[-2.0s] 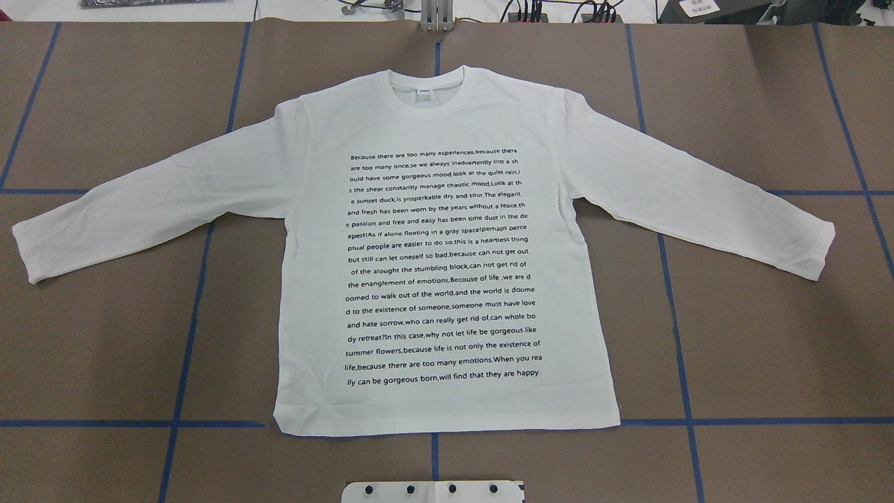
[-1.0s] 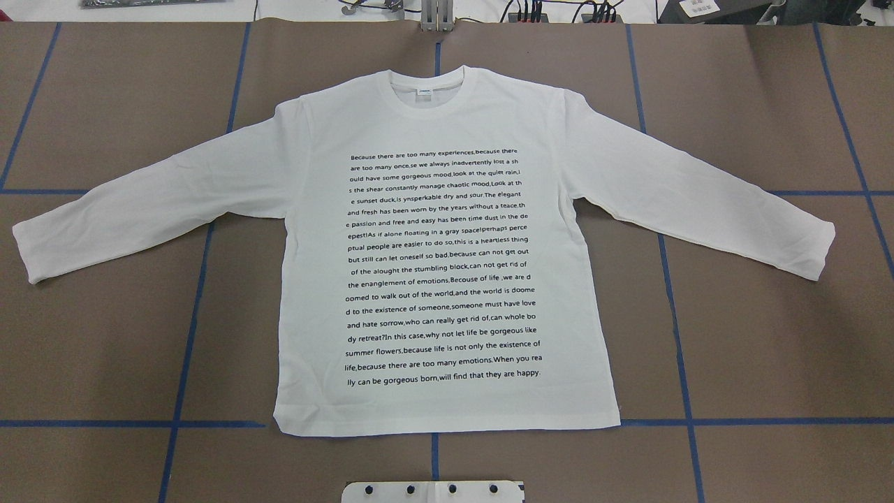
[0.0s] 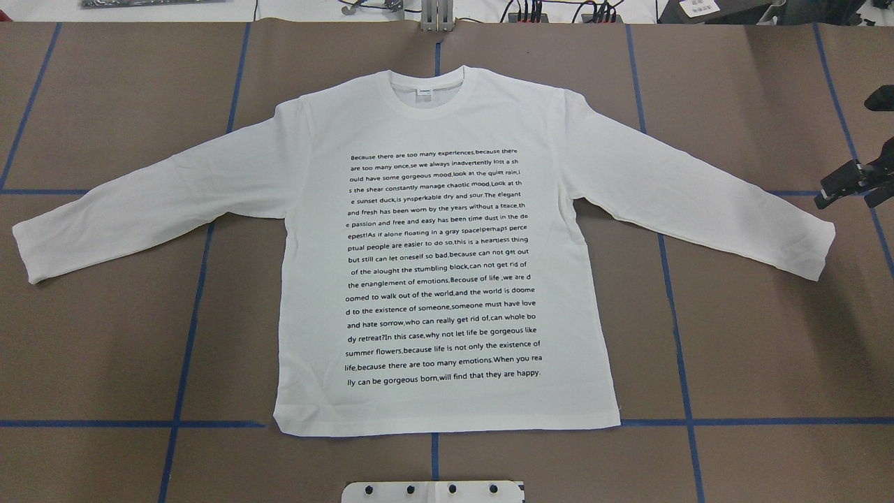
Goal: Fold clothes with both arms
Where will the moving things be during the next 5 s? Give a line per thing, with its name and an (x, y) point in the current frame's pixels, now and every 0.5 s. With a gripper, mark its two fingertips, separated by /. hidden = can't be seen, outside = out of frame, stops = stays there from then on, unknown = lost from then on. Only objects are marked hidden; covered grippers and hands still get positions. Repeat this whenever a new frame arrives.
white long-sleeve printed shirt: (432, 247) (432, 247) (432, 247) (432, 247) (432, 247) (432, 247) (431, 246) (419, 248) (407, 250) (400, 251) (398, 251)
robot's right gripper: (819, 205)/(866, 204) (820, 220)/(866, 222) (817, 226)/(860, 229) (808, 232)/(848, 234) (809, 231)/(837, 232) (820, 227)/(820, 227) (811, 209)/(812, 209) (696, 192)/(697, 193) (499, 152)/(500, 152) (376, 139)/(377, 139) (332, 163)/(333, 163)

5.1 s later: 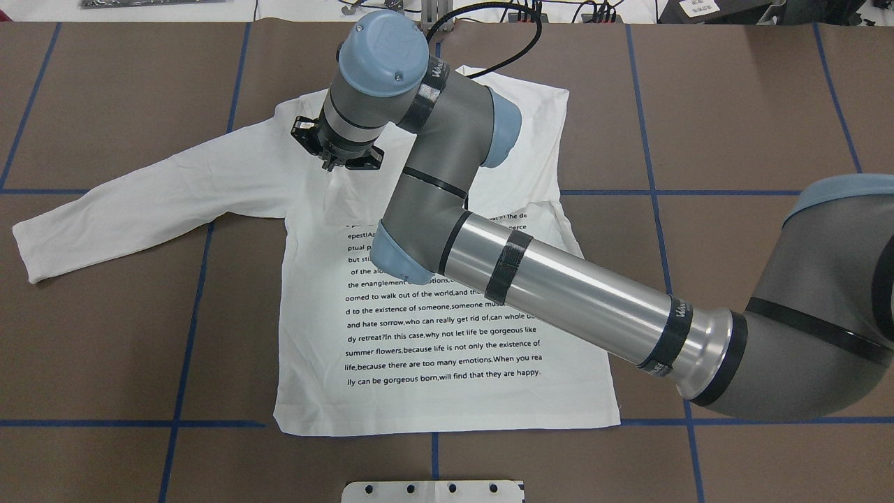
white long-sleeve printed shirt: (398, 251) (398, 251) (398, 251) (398, 251) (398, 251) (398, 251) (398, 251) (398, 251) (399, 251) (405, 253) (420, 257)
robot's left gripper: outside outside outside outside outside/(30, 213) outside/(31, 226) (7, 234)/(37, 237) (18, 235)/(38, 237) (43, 218)/(44, 218) (100, 190)/(101, 190) (290, 189)/(291, 189)
robot's right gripper: (327, 166)/(328, 166) (300, 176)/(303, 177) (250, 158)/(290, 179) (323, 103)/(373, 140) (453, 86)/(497, 120) (472, 91)/(516, 122) (471, 93)/(515, 124) (466, 98)/(511, 129) (472, 108)/(516, 138) (504, 117)/(548, 146) (582, 120)/(625, 146)

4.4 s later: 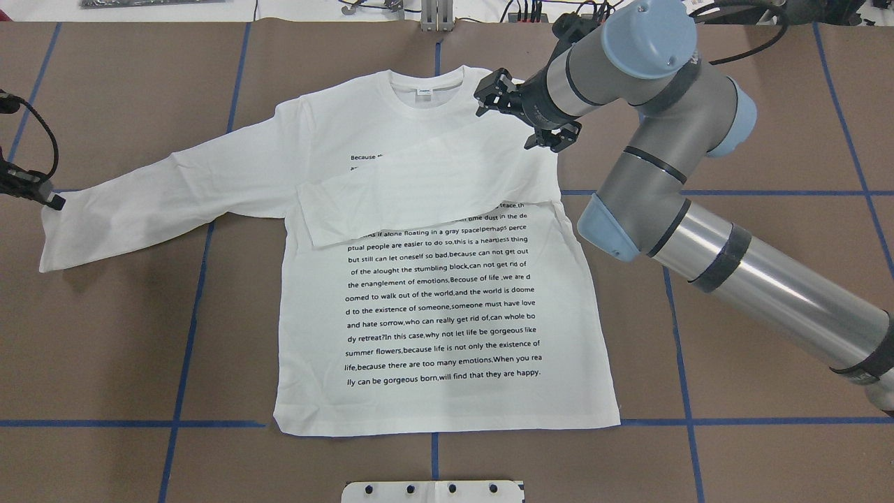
white long-sleeve printed shirt: (401, 251) (416, 256) (432, 260) (440, 263) stops
robot's left gripper: (79, 198)/(80, 198) (231, 185)/(232, 185) (458, 192)/(460, 192) (559, 212)/(561, 211) (576, 208)/(578, 207) (564, 210)/(608, 191) (514, 206)/(564, 186) (437, 201)/(486, 186) (426, 199)/(476, 184) (420, 199)/(470, 183) (415, 200)/(465, 184)
robot's right gripper: (493, 115)/(537, 145) (558, 119)/(602, 146) (655, 126)/(700, 148) (708, 140)/(752, 160) (712, 143)/(756, 162) (703, 144)/(747, 164) (629, 201)/(674, 227) (571, 323)/(616, 355) (588, 385)/(628, 416) (597, 398)/(636, 428) (594, 405)/(629, 431)

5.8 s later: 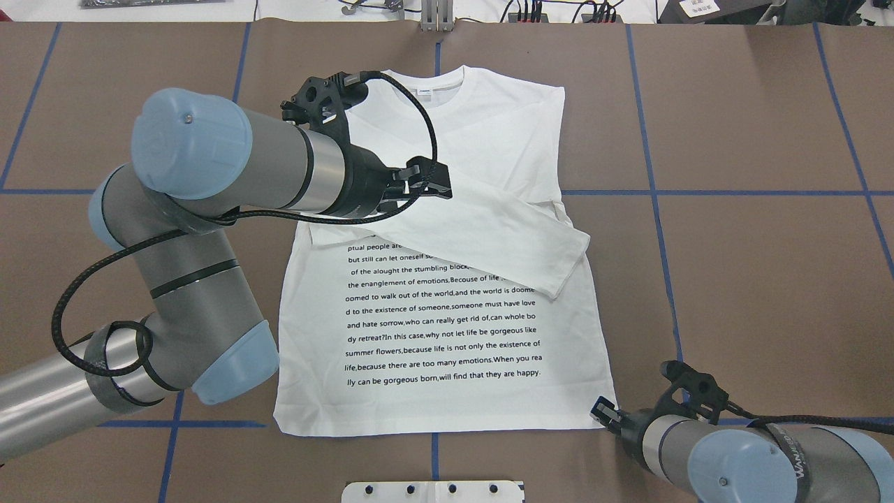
white long-sleeve printed shirt: (440, 263) (440, 263) (440, 263) (440, 263) (440, 263) (440, 263) (440, 263) (440, 263) (437, 267) (436, 274) (438, 285)
robot's left gripper: (399, 205)/(448, 191) (394, 207)/(443, 192) (333, 254)/(382, 240) (258, 364)/(306, 349) (259, 403)/(300, 392) (267, 407)/(291, 401) (270, 409)/(290, 404) (274, 417)/(291, 413) (285, 424)/(287, 424) (289, 436)/(291, 435) (291, 448)/(292, 448)
robot's right gripper: (599, 414)/(620, 429) (609, 419)/(609, 420) (606, 415)/(606, 415) (603, 416)/(604, 417) (601, 418)/(601, 418) (599, 414)/(600, 415) (599, 408)/(599, 409) (598, 406)/(599, 406) (593, 399)/(594, 400) (592, 414)/(593, 415) (606, 432)/(607, 433)

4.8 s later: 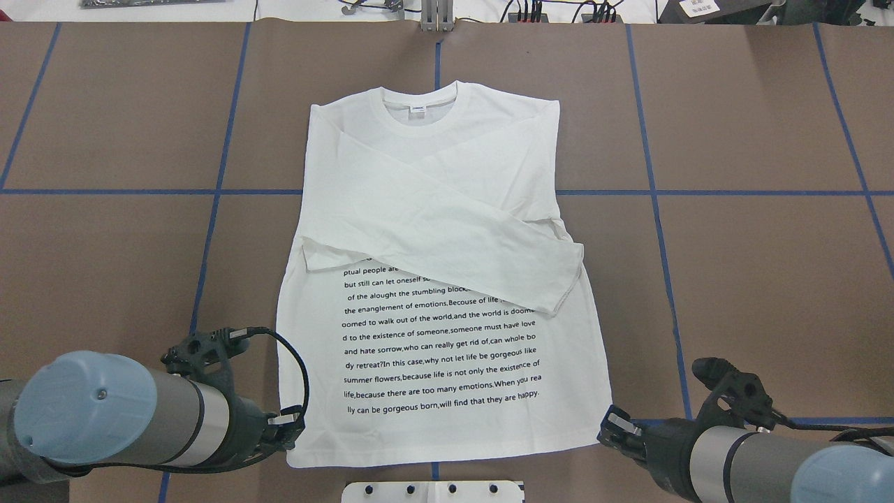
white long-sleeve printed shirt: (437, 284) (438, 287) (435, 242) (434, 210) (434, 199) (433, 191) (430, 183) stops
robot's left gripper: (290, 441)/(291, 441) (295, 422)/(297, 421) (303, 295)/(304, 294) (280, 212)/(282, 212) (282, 171)/(283, 171) (285, 146)/(286, 146) (282, 129)/(283, 129) (287, 123)/(288, 123) (281, 123)/(283, 122) (255, 96)/(262, 94) (226, 64)/(235, 61)
robot's right gripper: (601, 432)/(602, 432) (614, 396)/(614, 396) (595, 300)/(596, 301) (581, 199)/(582, 200) (577, 141)/(578, 142) (562, 100)/(562, 101) (565, 98)/(566, 98) (563, 97)/(563, 98) (559, 98)/(559, 99) (554, 91)/(566, 102) (550, 109)/(570, 129)

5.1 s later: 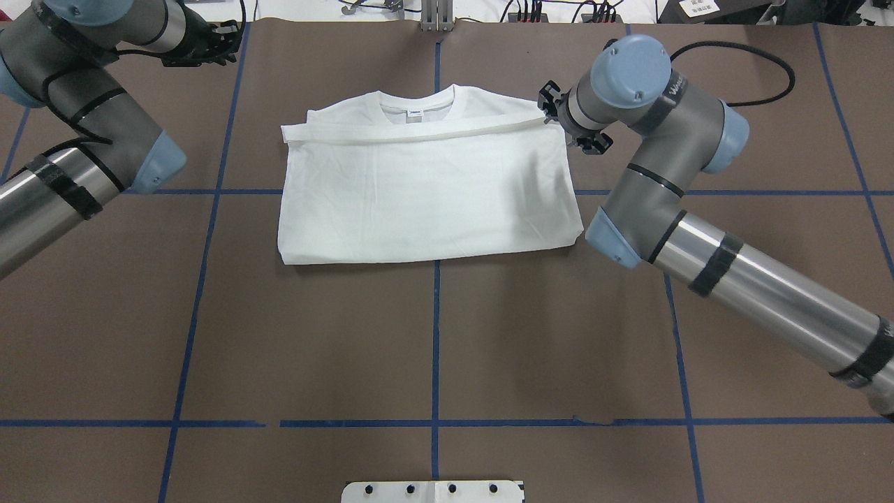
white long-sleeve printed shirt: (430, 179) (430, 179) (430, 179) (430, 179) (430, 179) (451, 210) (494, 275) (532, 356) stops
robot's left gripper: (225, 61)/(233, 58) (226, 56)/(235, 53) (226, 55)/(235, 51) (225, 58)/(234, 55) (225, 59)/(234, 56) (229, 60)/(237, 57) (270, 97)/(278, 93) (310, 160)/(318, 154) (336, 240)/(349, 229) (344, 328)/(364, 314) (349, 356)/(369, 343)
robot's right gripper: (550, 125)/(571, 146) (560, 216)/(584, 240) (561, 233)/(586, 259) (560, 226)/(585, 252) (571, 229)/(577, 235) (576, 252)/(577, 253) (603, 385)/(604, 385) outside (592, 468)/outside (552, 258)/(606, 296) (550, 220)/(600, 257)

